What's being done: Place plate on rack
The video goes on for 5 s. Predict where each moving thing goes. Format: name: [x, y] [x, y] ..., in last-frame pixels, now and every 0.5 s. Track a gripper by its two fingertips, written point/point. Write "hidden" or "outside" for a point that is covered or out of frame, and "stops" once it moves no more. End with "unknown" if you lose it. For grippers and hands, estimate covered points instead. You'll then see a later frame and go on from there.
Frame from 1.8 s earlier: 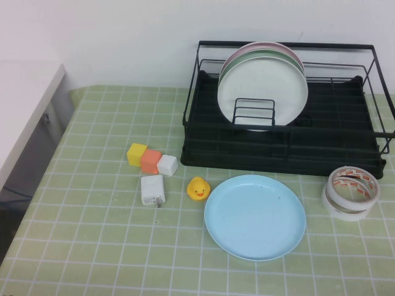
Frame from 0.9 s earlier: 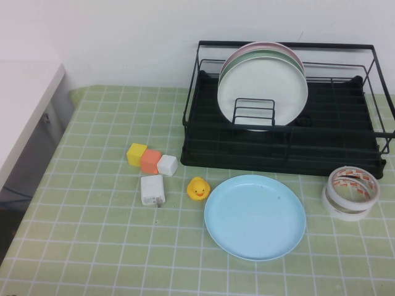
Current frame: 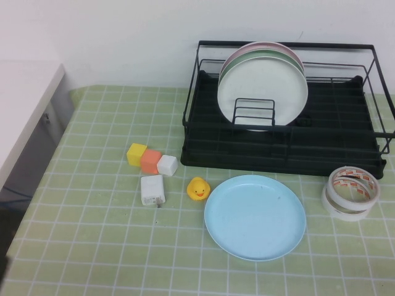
light blue plate: [255, 217] [255, 217] [255, 217] [255, 217] [257, 217] [269, 218] [282, 218] [290, 216] [281, 204] [273, 193] [278, 139]
robot's left gripper: outside [57, 227]/[57, 227] [153, 209]/[154, 210] [199, 216]/[217, 219] [209, 217]/[221, 218] [222, 221]/[223, 221] [258, 202]/[258, 202] [230, 200]/[231, 200] [217, 193]/[217, 193] [201, 185]/[207, 186] [165, 175]/[192, 179]
robot's right gripper: outside outside outside outside outside outside outside outside [334, 179]/[342, 173] [289, 197]/[292, 193] [310, 123]/[313, 115]

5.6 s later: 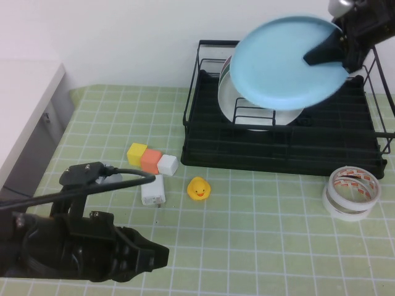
light blue plate: [289, 63] [264, 57] [262, 72] [264, 90] [261, 98] [260, 102] stops
robot's left gripper: [164, 257]/[164, 257] [164, 261]/[164, 261] [161, 260]/[161, 260] [162, 265]/[163, 265] [136, 275]/[136, 275] [39, 292]/[39, 292] outside stops
robot's right gripper: [305, 59]/[307, 52] [279, 56]/[281, 51] [277, 70]/[279, 65] [278, 75]/[283, 66] [281, 65]/[287, 57] outside outside outside outside outside outside

